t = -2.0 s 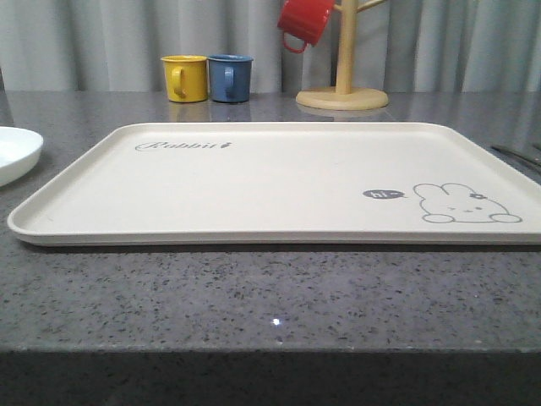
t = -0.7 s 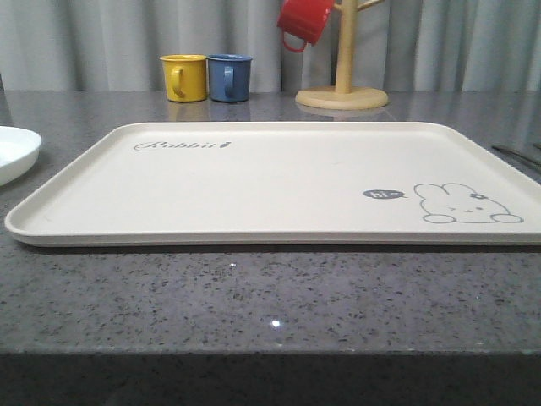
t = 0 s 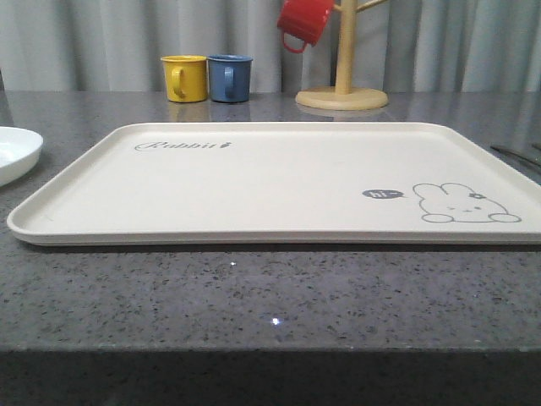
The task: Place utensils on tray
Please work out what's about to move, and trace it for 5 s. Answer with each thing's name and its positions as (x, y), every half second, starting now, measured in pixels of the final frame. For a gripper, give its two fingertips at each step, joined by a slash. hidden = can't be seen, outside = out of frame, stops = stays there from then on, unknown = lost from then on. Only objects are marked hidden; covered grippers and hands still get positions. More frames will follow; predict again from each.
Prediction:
white plate: (17, 155) (17, 155) (17, 155) (17, 155) hidden hidden (175, 96) (192, 157) (195, 164) (197, 169) (199, 173)
left gripper: outside outside outside outside outside outside (234, 101)/(211, 86) (258, 177)/(235, 160) (212, 134)/(189, 124) (165, 89)/(142, 87) (137, 63)/(113, 64)

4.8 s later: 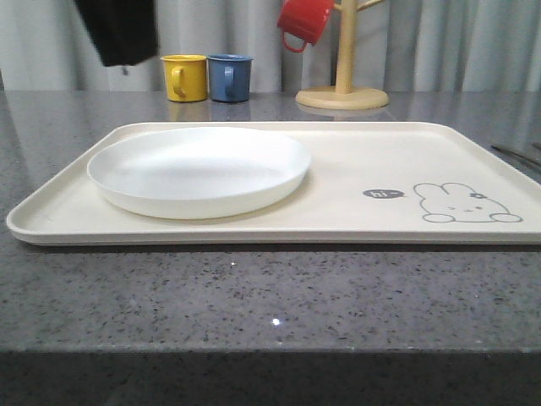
metal fork: (518, 156) (518, 156) (518, 156) (518, 156) (518, 156) (518, 156) (518, 156) (518, 156) (518, 156) (515, 154) (510, 77)
right gripper: outside outside outside outside outside outside (536, 62)/(539, 64) (532, 116)/(539, 118) (530, 167)/(539, 169) (539, 170)/(539, 171) (535, 89)/(539, 92)

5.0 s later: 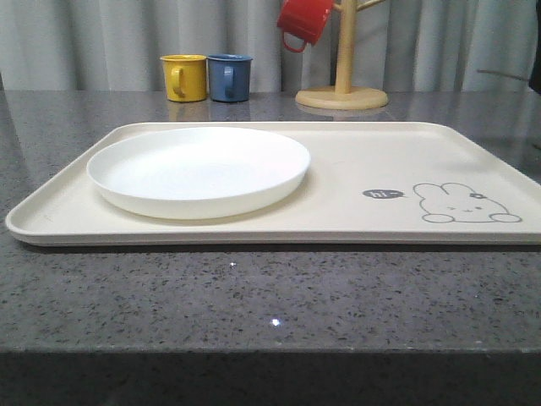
metal fork: (510, 76) (388, 96) (360, 161) (347, 180) stops
metal chopsticks: (537, 146) (537, 146) (537, 146) (537, 146) (537, 146) (537, 146) (537, 146) (539, 146) hidden (492, 111) (417, 177)
right gripper: (535, 89)/(539, 91) (366, 88)/(378, 90) (341, 152)/(353, 152) (332, 173)/(349, 172) (368, 63)/(422, 61) outside outside outside outside (478, 107)/(496, 110) (401, 173)/(420, 174)

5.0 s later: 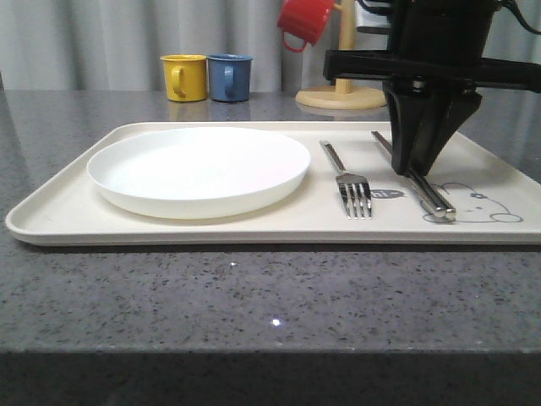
metal spoon: hidden hidden hidden hidden hidden hidden hidden (511, 82) (491, 164) (487, 181) (486, 182)
right gripper: (401, 173)/(419, 174) (388, 165)/(427, 168) (380, 161)/(432, 164) outside outside outside outside (505, 89)/(519, 92) (457, 148)/(471, 151) (455, 165)/(468, 167) outside

